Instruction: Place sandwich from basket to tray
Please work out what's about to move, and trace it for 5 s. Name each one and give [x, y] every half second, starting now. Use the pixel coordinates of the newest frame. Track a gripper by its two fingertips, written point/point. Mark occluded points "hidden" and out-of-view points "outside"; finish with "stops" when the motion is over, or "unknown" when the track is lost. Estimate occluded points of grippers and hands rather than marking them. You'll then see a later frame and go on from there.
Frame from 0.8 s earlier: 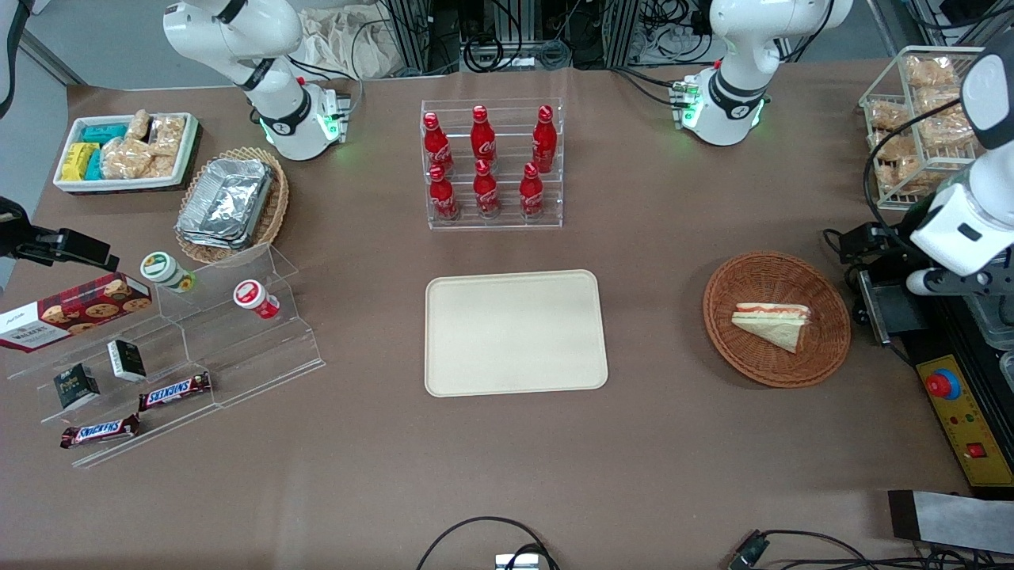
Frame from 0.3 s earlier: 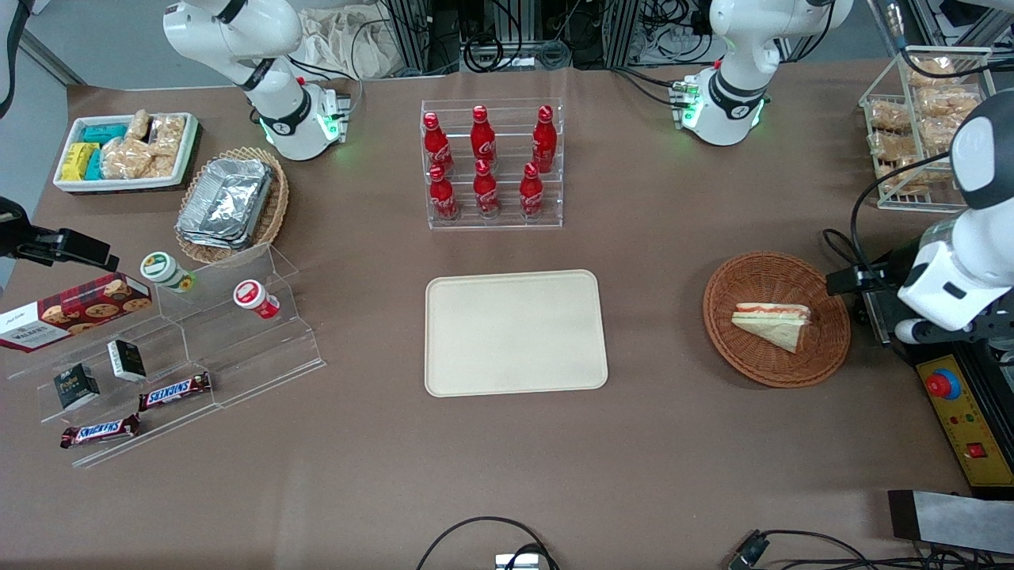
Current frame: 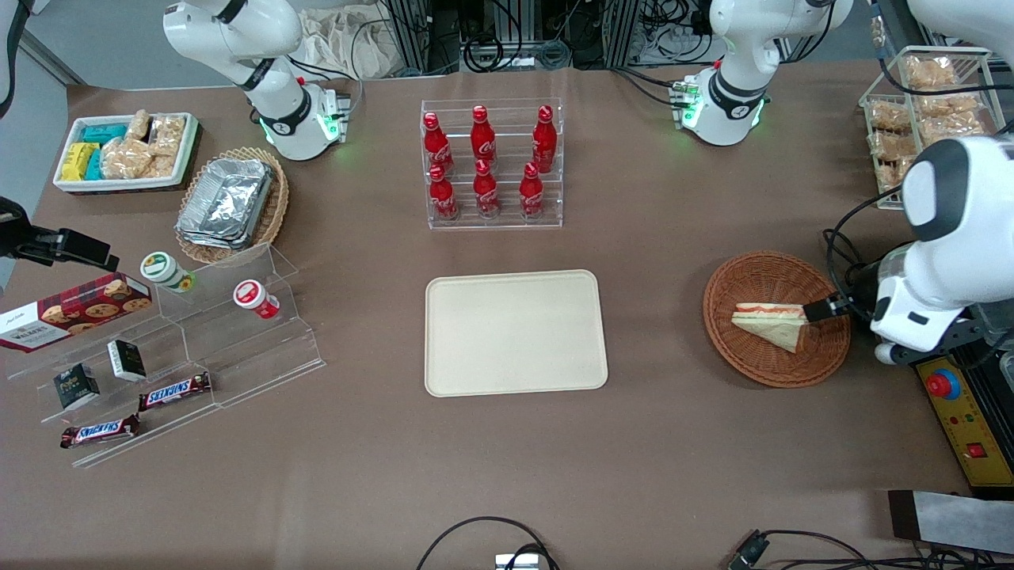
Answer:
triangular sandwich: [773, 325] [773, 325] [773, 325] [773, 325] [772, 324] [776, 323] [758, 316] [710, 307] [605, 307] hidden hidden
gripper: [810, 312]/[860, 294] [789, 321]/[830, 298] [793, 331]/[820, 299] [793, 332]/[812, 296] [783, 335]/[797, 304] [787, 334]/[794, 319] [798, 321]/[805, 314] [705, 312]/[717, 310] [588, 321]/[598, 322] [566, 331]/[575, 331] [555, 339]/[590, 337]

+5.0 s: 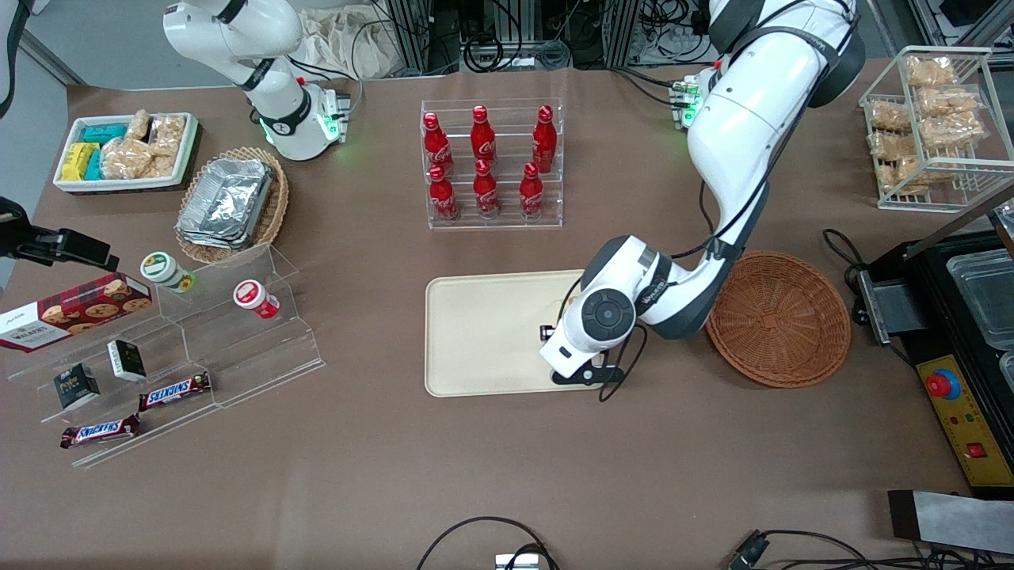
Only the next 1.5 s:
gripper: [556, 338]/[588, 336] [585, 332]/[634, 322] [645, 281]/[695, 270] [753, 263]/[808, 257]

